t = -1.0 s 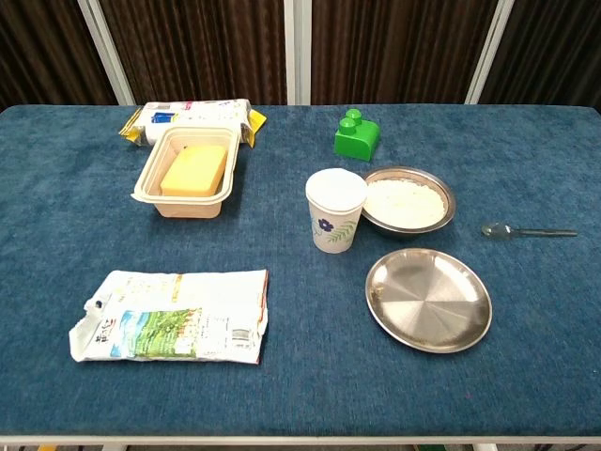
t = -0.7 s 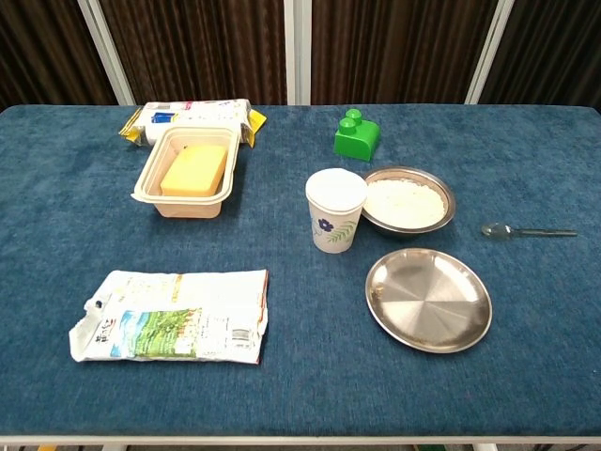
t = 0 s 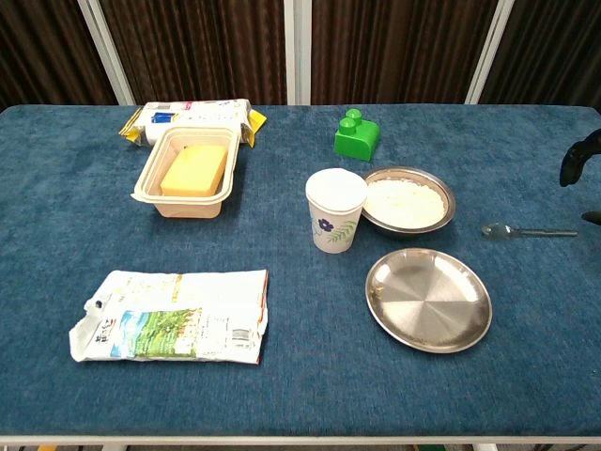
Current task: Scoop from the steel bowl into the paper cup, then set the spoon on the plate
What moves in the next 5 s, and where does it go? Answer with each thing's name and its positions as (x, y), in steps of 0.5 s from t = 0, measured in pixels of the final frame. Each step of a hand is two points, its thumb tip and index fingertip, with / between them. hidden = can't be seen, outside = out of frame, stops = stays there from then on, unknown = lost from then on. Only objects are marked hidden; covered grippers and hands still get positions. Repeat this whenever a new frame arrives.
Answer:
clear plastic spoon: (527, 232) (527, 232) (527, 232) (527, 232) (528, 232) (542, 190) (449, 169) (418, 194) (420, 197) (431, 183) (423, 160)
five-fingered robot hand: (583, 216)/(564, 183) (547, 247)/(537, 223) (541, 238)/(533, 225) (538, 236)/(532, 227) (540, 237)/(533, 227) (558, 191)/(547, 183) (470, 163)/(457, 158) (439, 182)/(428, 179) (438, 189)/(427, 184) (451, 179)/(440, 173) (444, 157)/(433, 151)

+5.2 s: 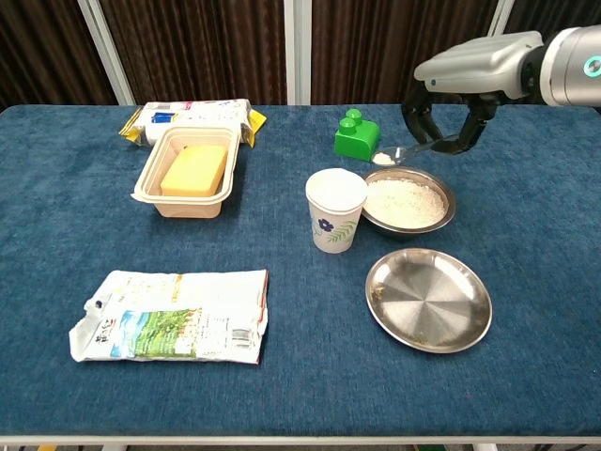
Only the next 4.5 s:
clear plastic spoon: (413, 149) (372, 153) (342, 149) (335, 147) (344, 146) (346, 144) (400, 151) (443, 219) (438, 283) (430, 299)
five-fingered robot hand: (435, 147)/(424, 141) (392, 143)/(379, 140) (358, 132)/(342, 129) (348, 127)/(331, 125) (356, 131)/(338, 129) (368, 126)/(349, 121) (422, 143)/(406, 135) (461, 218)/(447, 209) (459, 281)/(428, 259) (523, 195)/(502, 168)

